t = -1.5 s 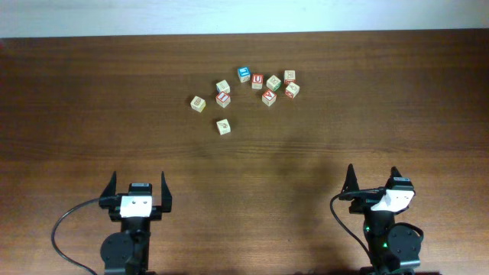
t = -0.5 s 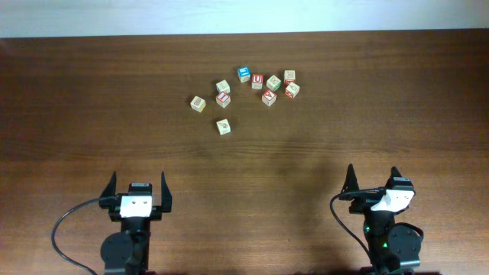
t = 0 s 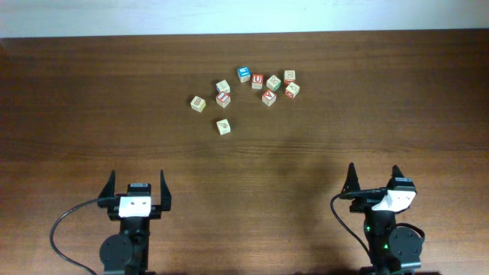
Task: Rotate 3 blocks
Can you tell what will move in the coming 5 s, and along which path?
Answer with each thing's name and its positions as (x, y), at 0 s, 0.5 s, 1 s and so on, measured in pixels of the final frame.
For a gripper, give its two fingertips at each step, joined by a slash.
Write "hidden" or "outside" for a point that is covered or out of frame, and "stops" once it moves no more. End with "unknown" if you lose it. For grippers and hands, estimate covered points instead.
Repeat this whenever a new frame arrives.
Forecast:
wooden block with red letter face: (269, 98) (269, 98) (269, 98) (269, 98) hidden (289, 143) hidden hidden (288, 143) stops
pale block with curled marking: (223, 127) (223, 127) (223, 127) (223, 127) (223, 127) (223, 127) (223, 127) (232, 130) (264, 140) (274, 141) (274, 141)
robot's left gripper: (117, 172)/(160, 172) (115, 170)/(159, 170) (106, 138)/(153, 140) (123, 87)/(165, 92) stops
robot's right gripper: (353, 167)/(392, 168) (354, 165)/(394, 166) (361, 149)/(407, 146) (291, 64)/(321, 58) (259, 83)/(282, 92) (272, 110)/(279, 111) (258, 111)/(277, 109) (215, 127)/(227, 122) (267, 139)/(277, 139) (282, 75)/(301, 70) (286, 103)/(294, 102)

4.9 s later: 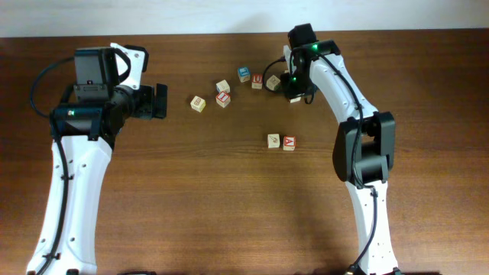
wooden block with red letter face: (289, 143) (289, 143) (289, 143) (289, 143) (285, 142) (270, 141) stops
pale block with curled marking: (274, 141) (275, 141) (276, 141) (277, 141) (273, 140) (259, 139) stops
pale block with picture face: (294, 95) (282, 112) (270, 129) (261, 142) (258, 142) (248, 143) stops
robot's left gripper: (124, 90)/(165, 95) (124, 90)/(165, 95) (124, 89)/(165, 95) (143, 99)/(181, 105) (167, 112)/(201, 115) (171, 114)/(205, 114) (144, 118)/(176, 110) stops
robot's right gripper: (288, 93)/(296, 91) (243, 139)/(252, 138) (247, 131)/(264, 128) (323, 126)/(338, 127) (296, 141)/(304, 143) (276, 120)/(285, 122) (255, 125)/(258, 125) (256, 132)/(258, 132) (272, 124)/(272, 124) (267, 130)/(268, 130) (265, 112)/(280, 112)

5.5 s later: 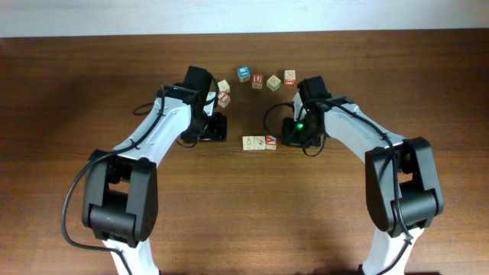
wooden block with red letter face: (271, 142) (270, 142) (270, 142) (271, 142) (273, 142) (272, 143) (269, 141) (266, 140) (263, 141) (257, 140) (252, 138)
pale block with curled marking: (260, 143) (259, 143) (259, 143) (260, 143) (261, 143) (261, 143) (258, 142) (256, 141) (252, 142) (248, 142) (244, 141)
pale block with picture face: (248, 143) (248, 143) (248, 143) (248, 143) (251, 143) (250, 143) (247, 142) (245, 141) (241, 143) (239, 144) (237, 145)
robot's left gripper: (203, 138)/(225, 136) (205, 135)/(229, 133) (242, 140)/(242, 140) (234, 141)/(234, 141) (244, 142)/(244, 142) (244, 141)/(244, 141) (241, 140)/(241, 140) (240, 140)/(240, 140) (237, 142)/(237, 142) (235, 142)/(235, 142) (231, 145)/(231, 145)
robot's right gripper: (282, 140)/(285, 140) (275, 135)/(279, 135) (282, 137)/(283, 137) (283, 137)/(284, 137) (283, 137)/(283, 137) (278, 143)/(278, 143) (274, 140)/(275, 140) (272, 138)/(272, 138) (268, 141)/(269, 141) (265, 140)/(266, 140) (254, 139)/(254, 139)

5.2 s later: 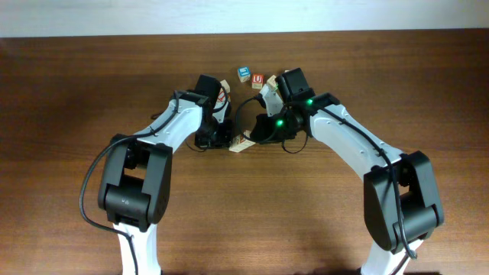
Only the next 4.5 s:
robot's left gripper: (230, 145)/(230, 145) (230, 146)/(230, 146) (235, 148)/(235, 148) (194, 129)/(194, 129) (120, 108)/(167, 101) (119, 109)/(166, 102) (119, 109)/(166, 102) (115, 107)/(163, 100) (107, 162)/(152, 159) (118, 173)/(161, 173)
robot's right gripper: (251, 138)/(251, 138) (251, 138)/(251, 138) (243, 139)/(243, 139) (240, 131)/(246, 130) (350, 141)/(400, 130) (379, 135)/(430, 132) (344, 170)/(382, 169) stops

